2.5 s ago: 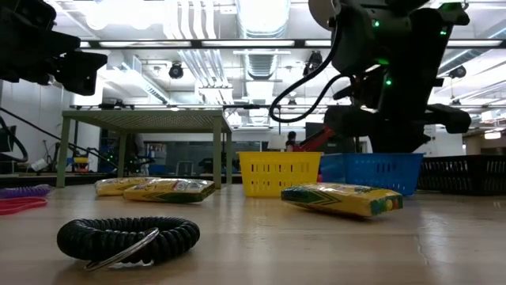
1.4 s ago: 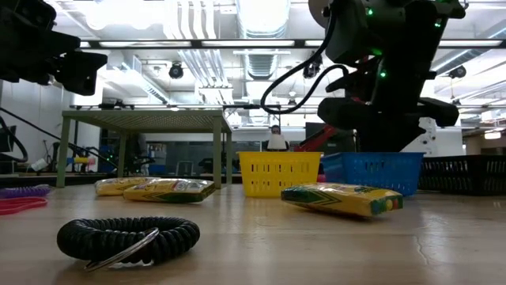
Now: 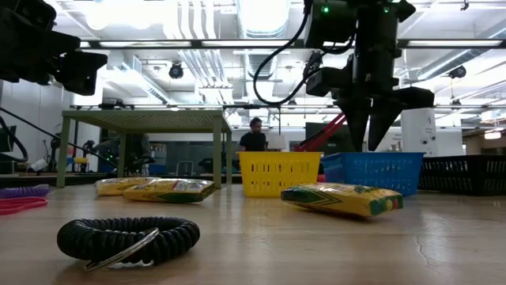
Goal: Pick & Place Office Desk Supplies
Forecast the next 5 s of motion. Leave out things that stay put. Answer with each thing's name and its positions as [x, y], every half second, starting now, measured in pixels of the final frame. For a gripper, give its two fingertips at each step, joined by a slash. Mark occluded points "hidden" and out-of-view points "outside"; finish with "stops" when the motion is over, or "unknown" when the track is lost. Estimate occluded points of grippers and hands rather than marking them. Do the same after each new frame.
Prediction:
robot's right gripper: [357, 150]/[369, 151] [343, 131]/[354, 135] [318, 68]/[325, 74] [278, 31]/[282, 36] [228, 19]/[231, 23] [229, 12]/[233, 17] outside outside outside [363, 1]/[359, 7] [362, 2]/[359, 7]

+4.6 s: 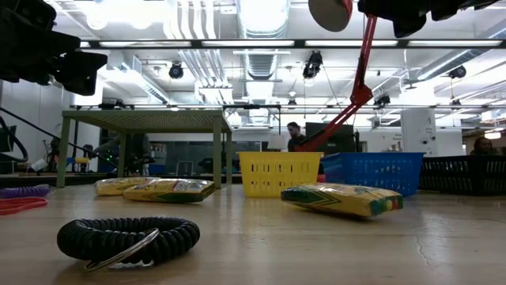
red rubber band: [9, 206] [9, 206] [9, 206] [9, 206] [9, 206] [11, 206] [12, 205] [18, 205] [34, 168] [117, 103] [200, 48]
robot's left gripper: [107, 60]/[80, 45] [107, 58]/[80, 41] [121, 48]/[104, 22] [109, 92]/[112, 75] [12, 151]/[22, 144] [5, 193]/[18, 192] [5, 208]/[12, 210] [16, 208]/[16, 208] [43, 167]/[43, 167] [154, 88]/[154, 88] [207, 36]/[207, 36]

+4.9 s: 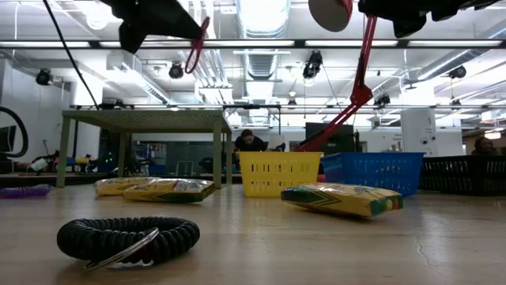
red rubber band: [197, 47] [209, 51] [213, 57] [233, 59] [276, 64] [323, 104] [342, 130] [350, 150] [352, 157] [353, 161] [353, 163]
robot's left gripper: [203, 37]/[203, 37] [214, 38]/[214, 38] [216, 45]/[216, 45] [229, 45]/[229, 45] [277, 61]/[277, 61] [329, 93]/[329, 93] [345, 121]/[345, 121] [347, 136]/[347, 136] [343, 149]/[343, 149] [343, 150]/[344, 150] [340, 150]/[348, 150]

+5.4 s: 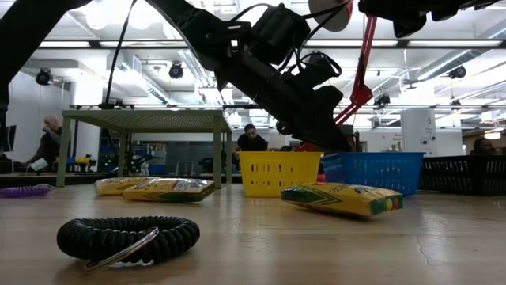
robot's left gripper: [340, 149]/[349, 150] [342, 147]/[350, 149] [346, 139]/[355, 142] [343, 139]/[352, 140] [295, 114]/[302, 110] [198, 102]/[203, 100] [102, 101]/[107, 102] outside outside outside outside

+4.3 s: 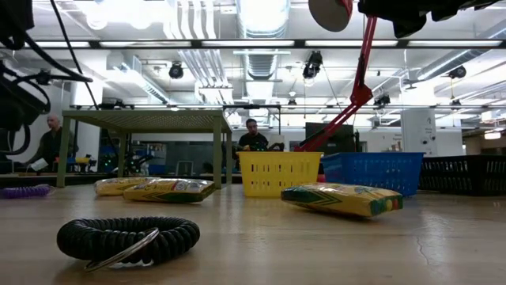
tan rubber band: hidden hidden hidden hidden hidden hidden [25, 148] [111, 121] [200, 90] [237, 87] [270, 98]
robot's left gripper: outside outside outside outside outside outside [15, 120]/[16, 120] [120, 83]/[120, 83] [197, 38]/[197, 38] [233, 38]/[233, 38] [271, 55]/[271, 55]

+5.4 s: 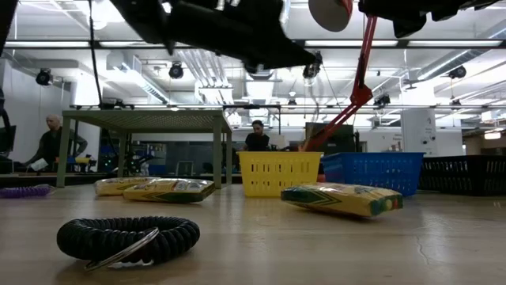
tan rubber band: [311, 107] [335, 129] [358, 151] hidden hidden hidden hidden hidden hidden hidden hidden
robot's left gripper: [314, 61]/[314, 61] [354, 78]/[354, 78] [348, 127]/[348, 127] [334, 153]/[334, 153] [333, 153]/[335, 154] [341, 136]/[344, 136] [307, 96]/[309, 93] [228, 99]/[233, 94] [116, 107]/[121, 105] outside outside

